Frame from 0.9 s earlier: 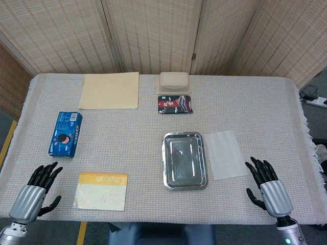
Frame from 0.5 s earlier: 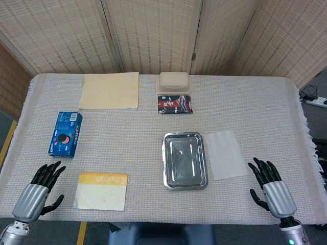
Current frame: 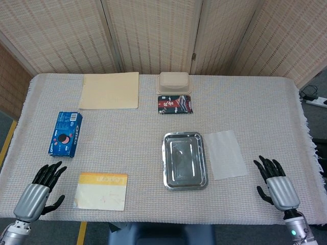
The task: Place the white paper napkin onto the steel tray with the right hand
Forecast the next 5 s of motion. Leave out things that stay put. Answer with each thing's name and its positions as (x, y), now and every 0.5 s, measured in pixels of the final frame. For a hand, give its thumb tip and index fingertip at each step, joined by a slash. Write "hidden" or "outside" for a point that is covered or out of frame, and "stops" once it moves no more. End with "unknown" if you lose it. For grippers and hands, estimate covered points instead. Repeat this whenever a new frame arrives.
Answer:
white paper napkin: (225, 155) (225, 155) (225, 155) (225, 155) (226, 158) (227, 158) (227, 155) (222, 149) (202, 146) (190, 152) (185, 159)
left robot hand: (64, 195)/(66, 167) (64, 197)/(66, 167) (63, 196)/(66, 167) (62, 194)/(64, 166) (61, 194)/(63, 166) (61, 195)/(63, 166) (61, 195)/(63, 166) (61, 195)/(63, 166) (59, 194)/(60, 165) (58, 194)/(58, 164) (57, 195)/(56, 165)
right robot hand: (258, 187)/(254, 161) (251, 184)/(245, 159) (242, 183)/(235, 165) (237, 179)/(230, 163) (237, 180)/(233, 168) (239, 178)/(236, 169) (239, 173)/(238, 167) (235, 164)/(234, 157) (217, 162)/(215, 154) (203, 171)/(201, 163) (193, 180)/(193, 171)

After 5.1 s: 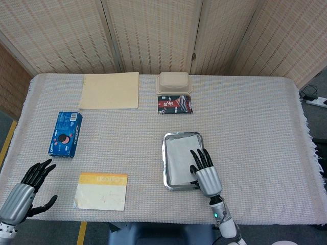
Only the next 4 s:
right robot hand: (191, 182)/(192, 173) (194, 186)/(183, 156) (192, 187)/(180, 157) (186, 183)/(180, 155) (187, 183)/(179, 154) (188, 183)/(179, 153) (189, 184)/(179, 154) (198, 183)/(190, 152) (237, 185)/(234, 156)

